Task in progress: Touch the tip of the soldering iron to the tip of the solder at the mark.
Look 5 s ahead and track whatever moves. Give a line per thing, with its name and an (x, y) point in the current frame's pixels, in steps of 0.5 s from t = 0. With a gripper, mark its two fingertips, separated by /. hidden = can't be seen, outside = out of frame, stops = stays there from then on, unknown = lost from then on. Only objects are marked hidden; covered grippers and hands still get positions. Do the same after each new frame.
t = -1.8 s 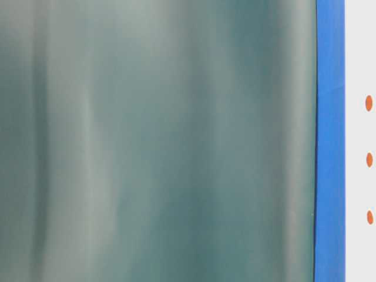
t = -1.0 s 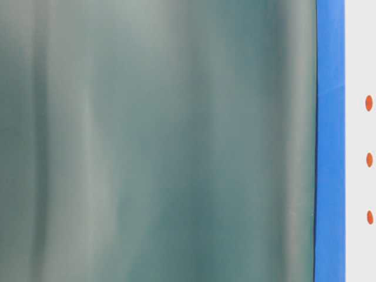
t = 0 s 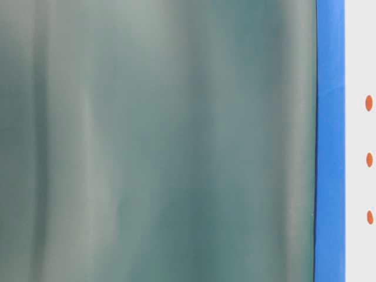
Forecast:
red-handled soldering iron: hidden hidden hidden hidden hidden (363, 9) (336, 29) (312, 47) (312, 47) (312, 47) (311, 57)
yellow solder wire: hidden hidden hidden hidden hidden (371, 242) (339, 234) (317, 231) (345, 247) (364, 253) (371, 253)
left gripper: outside outside outside outside outside outside outside (314, 247)/(312, 242) (336, 274)/(333, 269) outside outside
right gripper: outside outside outside outside outside outside outside (324, 15)/(321, 19) (324, 15)/(321, 19) (324, 15)/(321, 19) (323, 27)/(320, 31)

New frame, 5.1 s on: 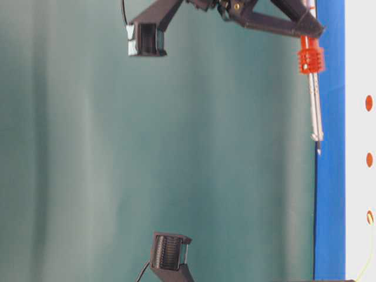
red-handled soldering iron: (311, 59) (327, 97) (334, 105) (341, 112) (347, 117) (348, 117) stops
yellow solder wire: (371, 253) (372, 253) (373, 253) (374, 253) (375, 254) (375, 254) (375, 254) (375, 254) (375, 254) (372, 256) (332, 259)
right gripper: (323, 30)/(320, 33) (337, 75)/(334, 78) (344, 83)/(341, 86) (352, 90)/(348, 94) (358, 96)/(355, 100) (360, 95)/(356, 100) (361, 95)/(358, 99) stops

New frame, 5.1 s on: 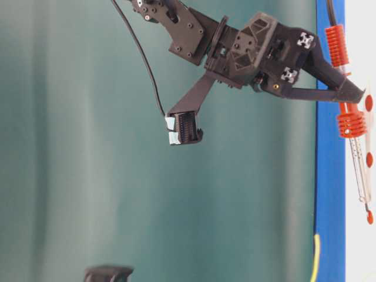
red-handled soldering iron: (350, 116) (315, 97) (309, 54) (313, 49) (315, 48) (320, 50) (329, 55) (340, 60) (348, 65) stops
yellow solder wire: (317, 260) (313, 263) (315, 263) (321, 244) (329, 225) (338, 219) (345, 223) (346, 223) stops
left gripper: outside outside outside (319, 254)/(317, 250) (335, 233)/(332, 228) (349, 221)/(347, 216) (355, 226)/(352, 221) (355, 226)/(353, 221) stops
right gripper: (363, 94)/(360, 98) (327, 75)/(323, 79) (321, 23)/(318, 27) (324, 16)/(321, 20) (325, 14)/(323, 18) (330, 17)/(327, 21) (338, 23)/(335, 26) (350, 30)/(347, 34) (358, 36)/(355, 40) stops

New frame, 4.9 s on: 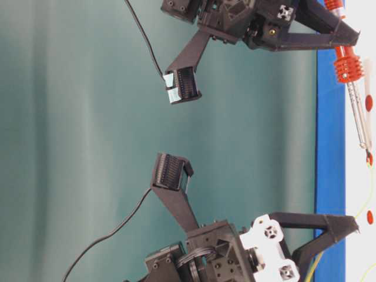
red-handled soldering iron: (348, 65) (348, 65) (348, 65) (348, 65) (348, 65) (345, 65) (321, 30) (317, 20) (317, 15) (317, 15) (325, 15)
yellow solder wire: (348, 223) (349, 224) (349, 224) (349, 225) (333, 237) (303, 245) (298, 246) (291, 229) (282, 209) (311, 188) (318, 184)
left gripper: (358, 227)/(355, 221) (358, 227)/(356, 222) (358, 227)/(356, 222) (359, 228)/(356, 223) (335, 247)/(333, 241) (294, 272)/(291, 267) (287, 276)/(285, 270) (292, 242)/(289, 237) (297, 203)/(295, 198) (346, 162)/(344, 157) (357, 155)/(355, 150)

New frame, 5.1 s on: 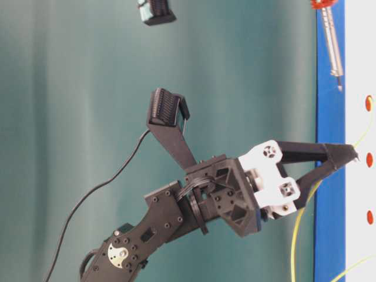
red-handled soldering iron: (327, 15) (342, 19) (348, 20) (349, 20) (350, 20) (350, 20) (350, 20) (350, 20) (350, 20) (350, 20) (341, 21)
yellow solder wire: (318, 184) (320, 186) (321, 186) (322, 188) (322, 188) (322, 188) (321, 187) (321, 188) (321, 188) (305, 199) (282, 215)
left gripper: (357, 155)/(355, 150) (359, 157)/(357, 152) (360, 158)/(357, 153) (360, 160)/(358, 155) (361, 161)/(358, 156) (361, 161)/(358, 156) (360, 160)/(357, 155) (360, 162)/(358, 156) (360, 162)/(358, 156) (332, 184)/(329, 179) (290, 218)/(287, 213)

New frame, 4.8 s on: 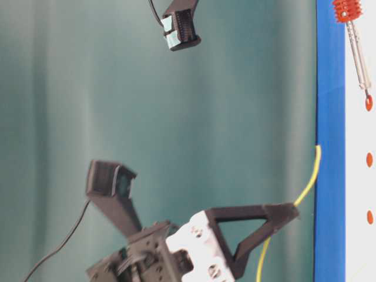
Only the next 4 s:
red-handled soldering iron: (350, 21) (331, 21) (299, 25) (278, 29) (298, 29) hidden hidden hidden hidden
yellow solder wire: (287, 213) (275, 217) (275, 220) (287, 222) (340, 220) hidden hidden hidden hidden
left gripper: (298, 213)/(295, 207) (279, 226)/(276, 220) (277, 231)/(274, 226) (276, 236)/(273, 231) outside outside outside outside outside

